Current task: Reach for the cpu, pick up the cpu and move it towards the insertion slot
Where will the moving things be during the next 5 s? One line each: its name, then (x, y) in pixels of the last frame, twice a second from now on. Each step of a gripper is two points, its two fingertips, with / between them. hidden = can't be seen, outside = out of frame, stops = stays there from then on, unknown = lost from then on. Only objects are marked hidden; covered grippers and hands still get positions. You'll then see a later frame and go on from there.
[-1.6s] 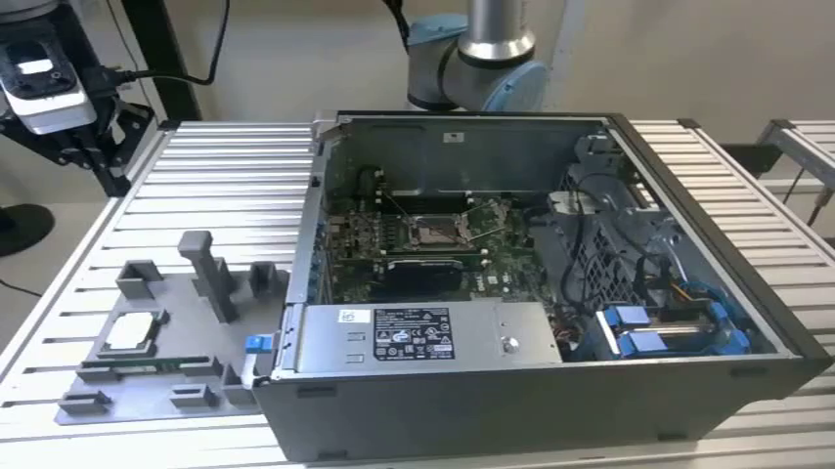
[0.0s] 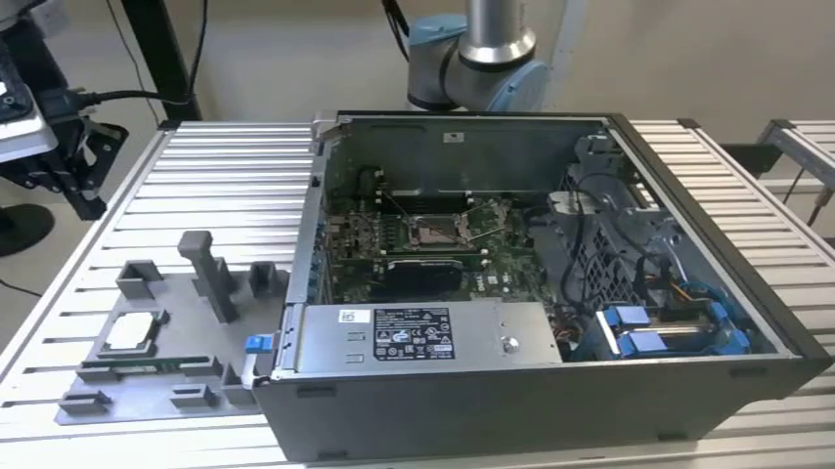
black two-finger gripper: (87, 218)/(99, 216) (78, 222)/(89, 221) (74, 223)/(86, 221) (71, 223)/(86, 221) (66, 223)/(89, 221) (61, 223)/(94, 221) (57, 224)/(100, 220) (52, 224)/(105, 220) (47, 225)/(110, 219) (46, 228)/(115, 222) (49, 235)/(119, 230)

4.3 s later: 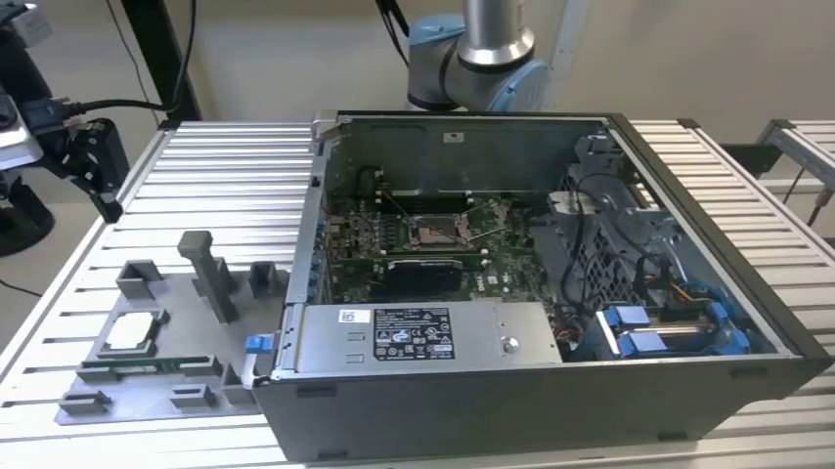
black two-finger gripper: (44, 225)/(113, 219) (48, 232)/(118, 227) (51, 237)/(121, 233) (54, 243)/(125, 239) (59, 249)/(129, 244) (63, 255)/(132, 250) (66, 260)/(134, 256) (69, 264)/(136, 261) (70, 268)/(137, 264) (72, 272)/(139, 268) (75, 277)/(141, 274)

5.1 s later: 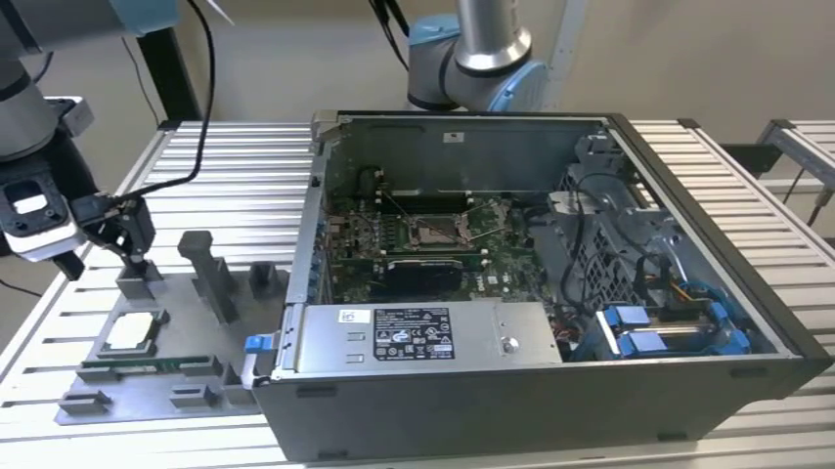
black two-finger gripper: (76, 278)/(141, 275) (78, 284)/(143, 281) (81, 290)/(144, 286) (83, 295)/(146, 292) (85, 301)/(147, 298) (88, 307)/(148, 303) (89, 312)/(149, 309) (90, 318)/(151, 315) (91, 322)/(152, 320) (93, 326)/(152, 323) (94, 330)/(153, 327)

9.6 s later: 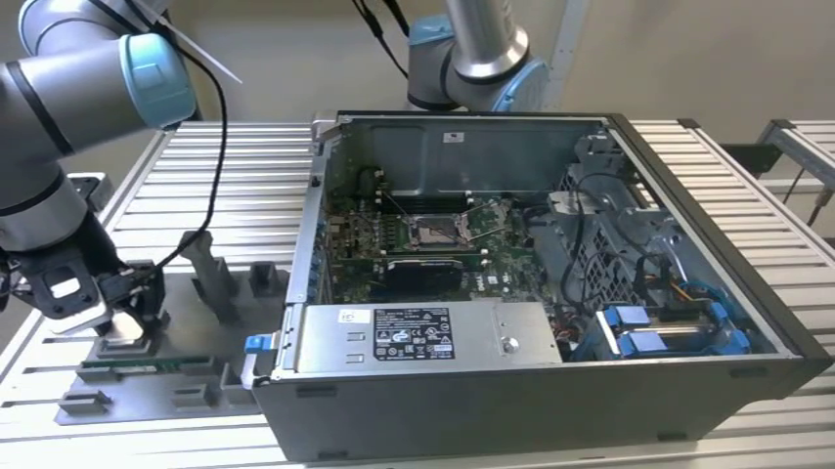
square silver CPU chip: (125, 327) (122, 322) (119, 318) (116, 315) (113, 313) (112, 310) (109, 307) (107, 304) (104, 300) (100, 296) (97, 292)
black two-finger gripper: (103, 334)/(147, 332) (100, 329)/(144, 327) (97, 326)/(142, 324) (95, 323)/(140, 321) (93, 320)/(138, 319) (90, 318)/(136, 316) (87, 315)/(134, 313) (85, 311)/(132, 310) (82, 308)/(129, 306) (79, 304)/(126, 302) (76, 300)/(124, 298)

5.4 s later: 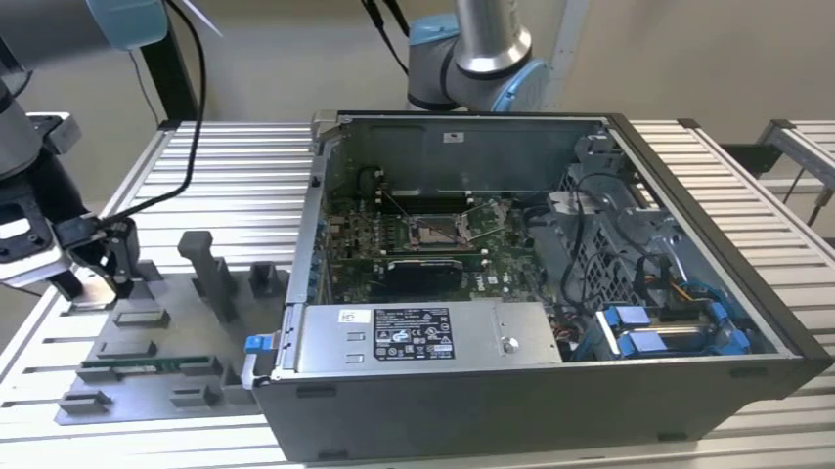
square silver CPU chip: (95, 289) (91, 286) (87, 281) (83, 277) (80, 274) (76, 269) (72, 264) (69, 260) (67, 257) (64, 255) (62, 252)
black two-finger gripper: (73, 297)/(121, 294) (70, 292)/(118, 290) (66, 287)/(115, 286) (63, 283)/(113, 282) (59, 279)/(110, 278) (55, 275)/(106, 274) (51, 269)/(103, 269) (48, 265)/(101, 265) (45, 262)/(98, 262) (42, 259)/(96, 259) (40, 256)/(94, 256)

